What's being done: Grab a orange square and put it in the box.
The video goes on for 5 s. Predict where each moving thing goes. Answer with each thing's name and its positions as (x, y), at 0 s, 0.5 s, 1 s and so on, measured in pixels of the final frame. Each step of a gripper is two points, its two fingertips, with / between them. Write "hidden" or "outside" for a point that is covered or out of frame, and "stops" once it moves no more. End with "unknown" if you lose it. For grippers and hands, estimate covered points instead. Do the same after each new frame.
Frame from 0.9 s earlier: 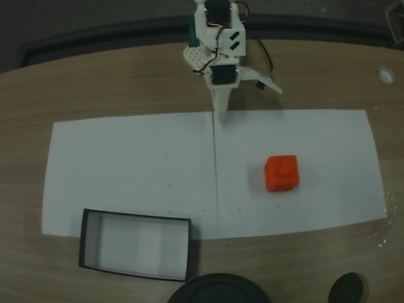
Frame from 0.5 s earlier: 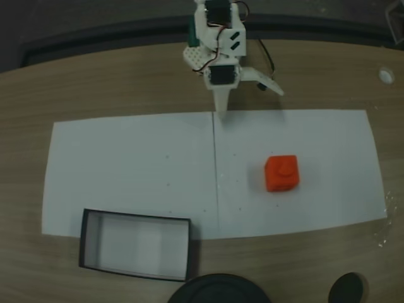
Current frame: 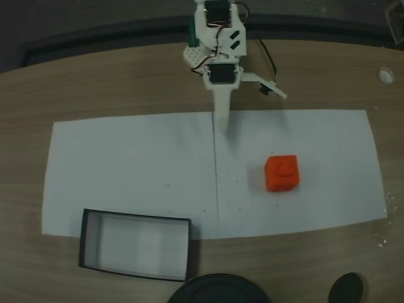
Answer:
orange cube: (282, 173) (282, 173) (282, 173) (282, 173) (282, 173) (274, 173) (266, 173) (260, 174) (257, 172) (166, 192) (147, 211)
gripper: (224, 134)/(223, 132) (233, 105)/(232, 119) (289, 127)/(262, 106) (282, 167)/(254, 130) (290, 167)/(258, 133) (293, 174)/(286, 167) (292, 172)/(262, 140) (266, 188)/(243, 155) (280, 184)/(270, 172) (172, 216)/(173, 203) (144, 237)/(148, 222)

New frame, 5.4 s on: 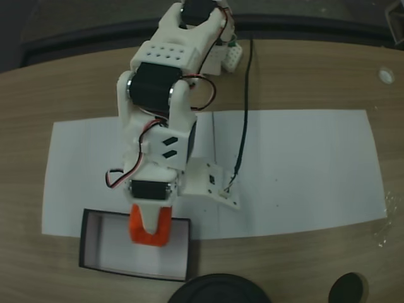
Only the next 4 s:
orange cube: (150, 224) (134, 229) (122, 235) stops
gripper: (145, 244)/(148, 229) (144, 251)/(148, 234) (142, 247)/(147, 231) (219, 121)/(219, 121) outside (225, 17)/(225, 17) (227, 41)/(227, 41) (233, 129)/(233, 129) (228, 130)/(228, 130)

